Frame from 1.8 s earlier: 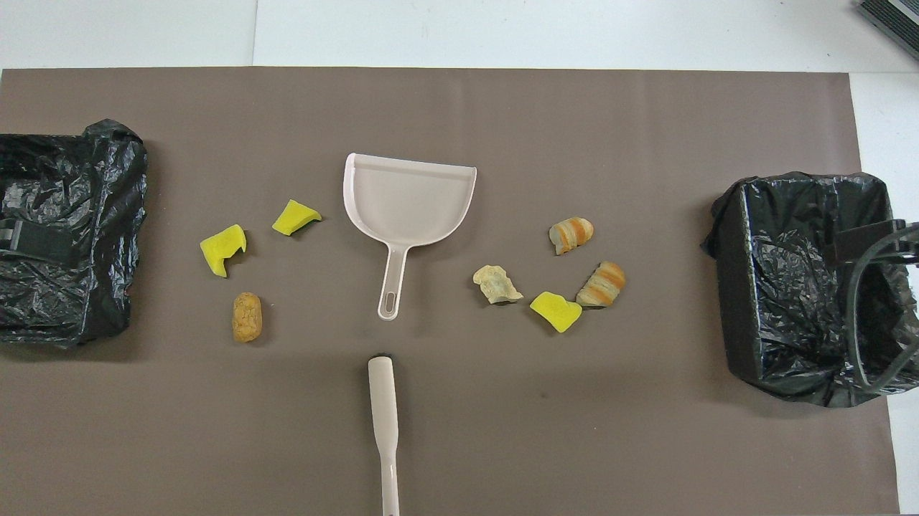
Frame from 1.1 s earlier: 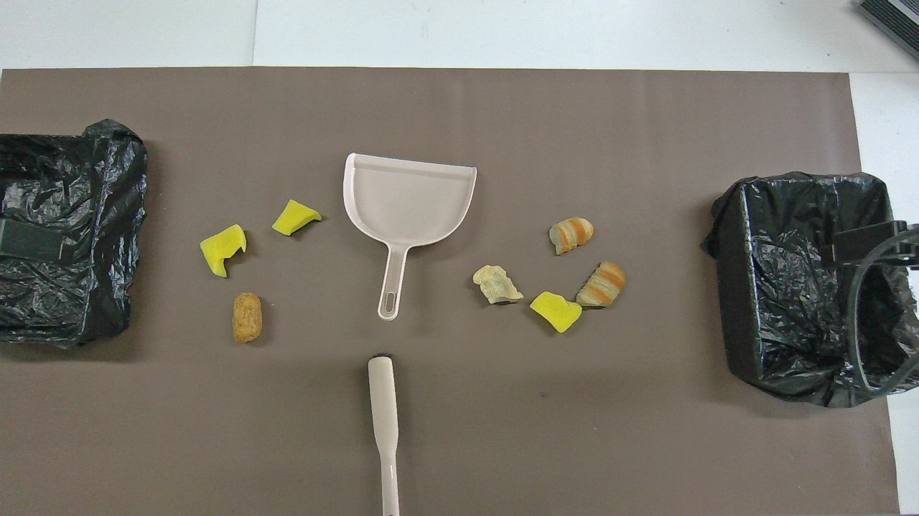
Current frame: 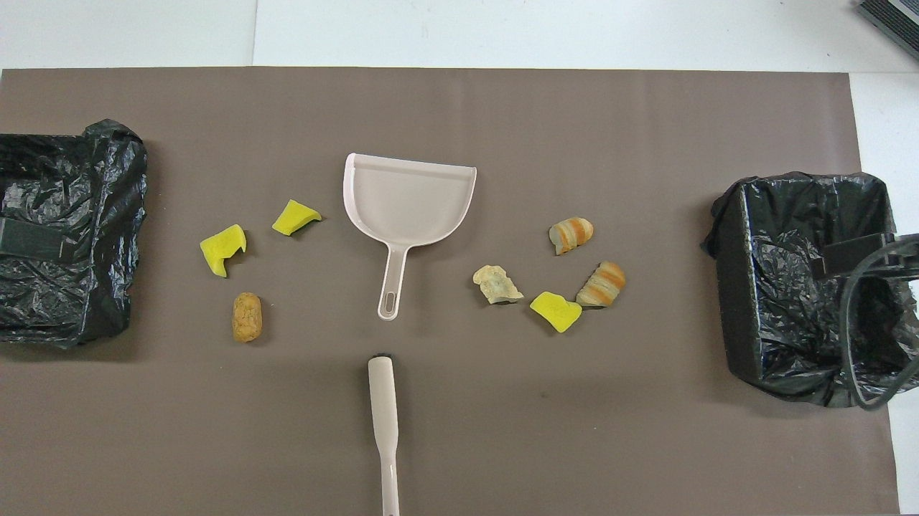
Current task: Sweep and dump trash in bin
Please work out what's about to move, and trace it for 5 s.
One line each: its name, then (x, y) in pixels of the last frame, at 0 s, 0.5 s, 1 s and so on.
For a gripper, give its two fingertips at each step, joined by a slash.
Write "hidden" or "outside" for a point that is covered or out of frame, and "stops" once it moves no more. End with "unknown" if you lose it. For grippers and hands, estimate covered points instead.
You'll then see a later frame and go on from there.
beige hand brush: (385, 439) (385, 439) (385, 439) (385, 439) (385, 439) (385, 439) (385, 439) (385, 439) (363, 426) (304, 371) (202, 308)
robot's left gripper: (63, 252)/outside (67, 254)/outside (97, 273)/(15, 270) (242, 363)/(167, 350) (344, 432)/(279, 420) (408, 482)/(350, 480) (421, 484)/(365, 488) (398, 480)/(373, 483) (364, 455)/(348, 457) (274, 382)/(256, 384) (160, 343)/(143, 343)
robot's right gripper: (903, 270)/(820, 270) (890, 271)/(808, 273) (829, 258)/(753, 264) (727, 228)/(660, 235) (643, 221)/(584, 225) (614, 223)/(560, 225) (616, 222)/(562, 224) (614, 223)/(560, 225) (600, 225)/(545, 226) (521, 241)/(464, 232) (435, 275)/(380, 266)

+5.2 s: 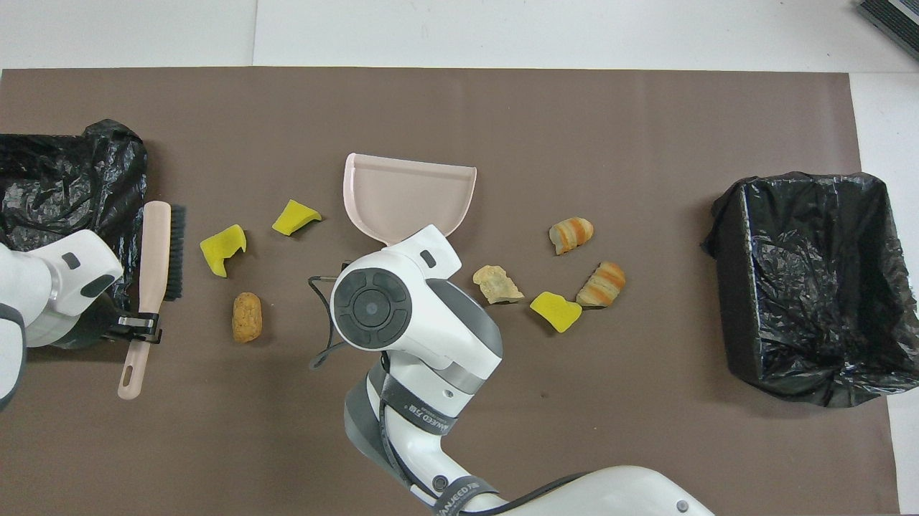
beige dustpan: (408, 215) (408, 215) (409, 214) (411, 213) (411, 199) (419, 208) (427, 239) (427, 262) (408, 265) (402, 265) (401, 265)
beige hand brush: (154, 287) (144, 277) (139, 267) (135, 252) (135, 246) (157, 253) (194, 262) (227, 266) (290, 280) (304, 289) (219, 332)
notched yellow sponge piece: (223, 248) (223, 248) (223, 248) (223, 248) (223, 248) (223, 248) (237, 248) (266, 249) (327, 252) (341, 259) (360, 284)
small yellow sponge piece: (296, 216) (296, 216) (296, 216) (296, 216) (296, 216) (296, 216) (298, 216) (301, 214) (333, 204) (340, 205) (330, 221)
robot's left gripper: (147, 326)/(129, 326) (139, 321)/(121, 322) (142, 315)/(124, 314) (131, 288)/(113, 288) (149, 288)/(132, 290) (177, 297)/(161, 299) (223, 305)/(207, 305) (251, 306)/(235, 305) (293, 319)/(278, 318) (312, 357)/(297, 355) (228, 372)/(211, 378)
robot's right gripper: (419, 281)/(365, 275) (417, 283)/(370, 279) (413, 279)/(382, 277) (419, 271)/(400, 271) (450, 250)/(433, 259) (487, 250)/(476, 265) (499, 248)/(497, 266) (486, 251)/(487, 269) (479, 255)/(478, 273) stops

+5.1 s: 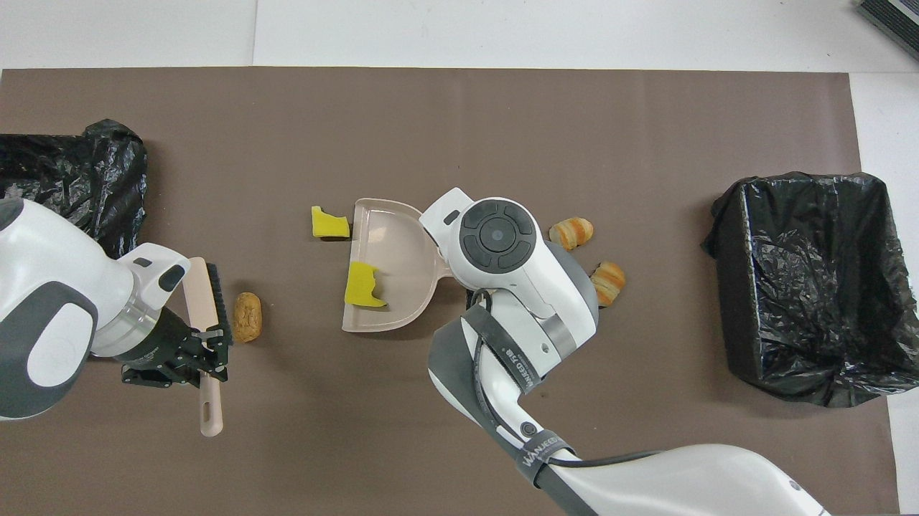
beige dustpan: (401, 265) (399, 267) (399, 267) (396, 267) (393, 267) (393, 267) (393, 267) (393, 267) (404, 255) (418, 223) (482, 213)
beige hand brush: (208, 337) (227, 348) (273, 333) (332, 320) (273, 285) (268, 266) (289, 272) (318, 293) (328, 298) (244, 260) (288, 290)
notched yellow sponge piece: (362, 287) (362, 287) (366, 285) (381, 279) (392, 268) (392, 268) (392, 268) (397, 271) (409, 275) (424, 244) (487, 235)
small yellow sponge piece: (329, 224) (327, 224) (326, 223) (323, 222) (320, 221) (321, 221) (327, 226) (357, 242) (372, 246) (380, 213) (440, 203)
brown oblong nugget: (247, 317) (248, 314) (293, 298) (354, 283) (360, 277) (360, 277) (360, 277) (360, 277) (374, 282) (386, 250) (451, 243)
robot's left gripper: (222, 373)/(205, 380) (248, 379)/(233, 386) (308, 361)/(293, 365) (358, 361)/(343, 364) (272, 325)/(257, 326) (279, 295)/(264, 295) (313, 328)/(298, 327) (336, 337)/(320, 337) (269, 300)/(253, 301) (237, 302)/(221, 303) (316, 350)/(299, 349)
robot's right gripper: (475, 259)/(474, 276) (474, 258)/(474, 275) (472, 256)/(471, 274) (470, 256)/(470, 273) (468, 256)/(468, 273) (468, 256)/(468, 274) (468, 256)/(468, 274) (477, 249)/(475, 267) (483, 245)/(481, 262) (500, 224)/(497, 242) (586, 203)/(584, 223)

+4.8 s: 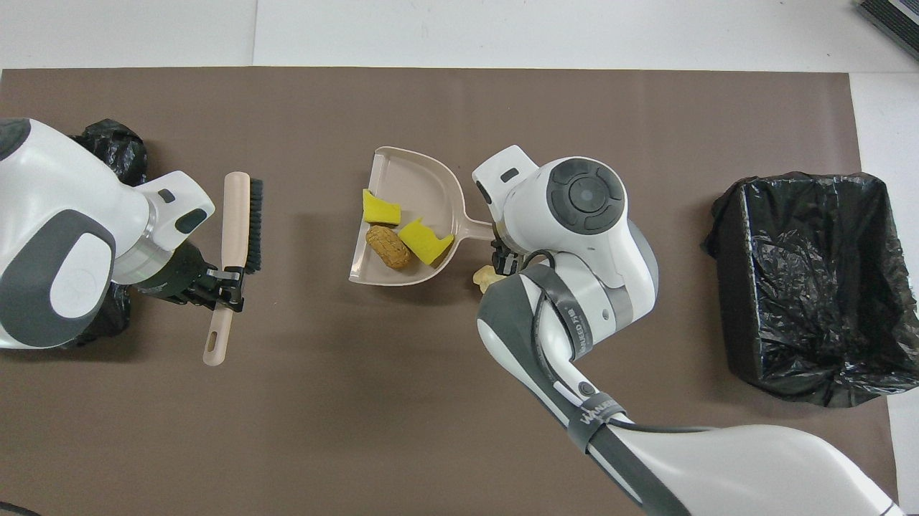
beige dustpan: (419, 219) (555, 207) (708, 214) (842, 241) (894, 262) (918, 285) (918, 280) (918, 281) (909, 271) (802, 244) (660, 205)
beige hand brush: (235, 257) (349, 328) (414, 374) stops
notched yellow sponge piece: (425, 241) (559, 227) (710, 233) (843, 258) (889, 276) (909, 292) (914, 282) (859, 293) (809, 291) (794, 285) hidden
small yellow sponge piece: (381, 209) (509, 196) (655, 201) (784, 226) (823, 244) (835, 269) (848, 283) (849, 285) hidden hidden hidden
brown oblong nugget: (388, 247) (522, 239) (674, 248) (803, 273) (819, 295) (772, 323) (770, 322) (770, 322) (770, 322) (770, 322) hidden
robot's left gripper: (264, 326)/(247, 326) (380, 378)/(364, 378) (428, 414)/(412, 414) (424, 415)/(409, 416) (429, 396)/(385, 399) (341, 333)/(282, 343) (228, 306)/(164, 311) (150, 290)/(77, 293) (122, 281)/(42, 284) (114, 277)/(32, 280) (99, 278)/(14, 281)
robot's right gripper: (535, 214)/(533, 233) (650, 193)/(649, 213) (817, 192)/(819, 213) outside outside outside outside outside outside outside/(909, 287) (733, 251)/(714, 267)

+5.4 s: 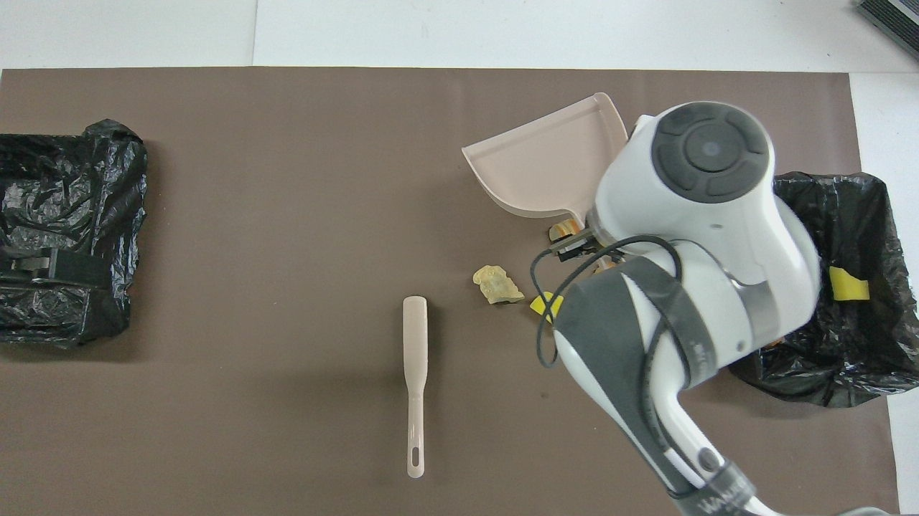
beige dustpan: (553, 168) (489, 171) (444, 176) (435, 179) stops
beige hand brush: (415, 381) (415, 381) (415, 381) (415, 381) (415, 381) (415, 381) (415, 381) (415, 381) (417, 381) (424, 381) (467, 376)
robot's left gripper: (101, 279)/(16, 281) (100, 279)/(15, 281) (100, 279)/(15, 281) (100, 279)/(15, 281) (100, 279)/(15, 281) (102, 278)/(17, 281) (190, 225)/(113, 230) (339, 180)/(273, 186) (419, 191)/(362, 195) (458, 220)/(405, 225) (459, 227)/(410, 232)
robot's right gripper: (606, 236)/(586, 244) (513, 230)/(494, 233) (446, 237)/(428, 237) (456, 224)/(403, 223) (448, 287)/(387, 286) (447, 373)/(388, 371) (448, 411)/(402, 411) (442, 414)/(411, 414) (434, 414)/(418, 414) (444, 424)/(428, 423) (510, 408)/(493, 407)

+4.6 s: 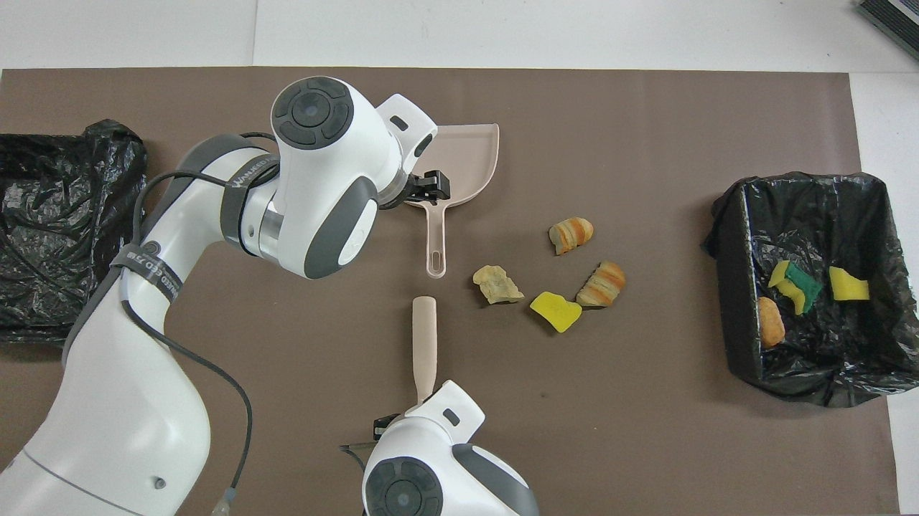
beige dustpan: (435, 179) (435, 179) (431, 182) (398, 170) (321, 186) (312, 288) (342, 315) (369, 321) (379, 315) (367, 302) (365, 297)
beige hand brush: (425, 381) (480, 374) (568, 349) (669, 311) (650, 323) (606, 337) (583, 342) (519, 350) (429, 357) (479, 331) (570, 286)
yellow sponge piece: (556, 311) (556, 311) (556, 311) (556, 311) (556, 311) (530, 322) (520, 323) (461, 328) (371, 314) (348, 301) (345, 294)
pale pastry piece: (497, 285) (497, 285) (497, 285) (497, 285) (497, 285) (497, 285) (497, 285) (471, 275) (426, 255) (421, 250) (422, 263)
striped croissant piece: (602, 285) (602, 285) (602, 285) (602, 285) (602, 285) (566, 304) (551, 311) (495, 317) (397, 322) (374, 310) (371, 303)
robot's left gripper: (464, 225)/(412, 231) (455, 231)/(414, 235) (429, 243)/(411, 245) (359, 234)/(341, 229) (233, 254)/(219, 240) (223, 335)/(217, 317) (272, 358)/(268, 339) (306, 355)/(300, 337) (306, 358)/(300, 341) (294, 349)/(286, 332) (293, 344)/(285, 328)
robot's right gripper: (451, 426)/(435, 426) (529, 404)/(513, 403) (622, 367)/(605, 369) (693, 344)/(678, 347) (662, 356)/(648, 359) (617, 370)/(603, 371) (585, 377)/(571, 376) (519, 386)/(504, 385) (435, 390)/(420, 391) (487, 370)/(472, 372) (614, 311)/(598, 315)

